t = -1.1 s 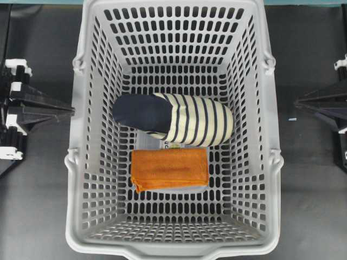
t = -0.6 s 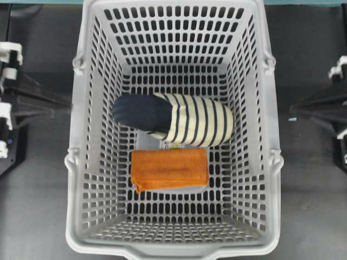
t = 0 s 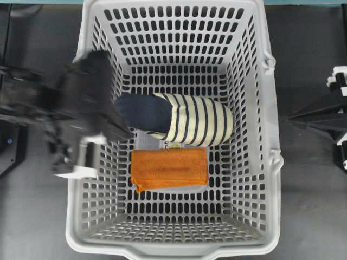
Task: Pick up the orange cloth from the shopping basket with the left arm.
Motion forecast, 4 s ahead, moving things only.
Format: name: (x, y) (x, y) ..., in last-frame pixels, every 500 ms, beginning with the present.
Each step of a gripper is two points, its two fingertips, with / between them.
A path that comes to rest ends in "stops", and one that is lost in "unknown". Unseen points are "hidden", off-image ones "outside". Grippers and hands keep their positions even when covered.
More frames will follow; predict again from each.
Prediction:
orange cloth: (169, 169) (169, 169) (169, 170) (169, 171) (168, 168) (168, 155) (168, 143) stops
robot's left gripper: (139, 131)/(138, 135) (176, 131)/(175, 167) (177, 141)/(179, 183) (175, 149)/(176, 188) (174, 162)/(174, 173) (185, 141)/(185, 151) (185, 128)/(184, 140) stops

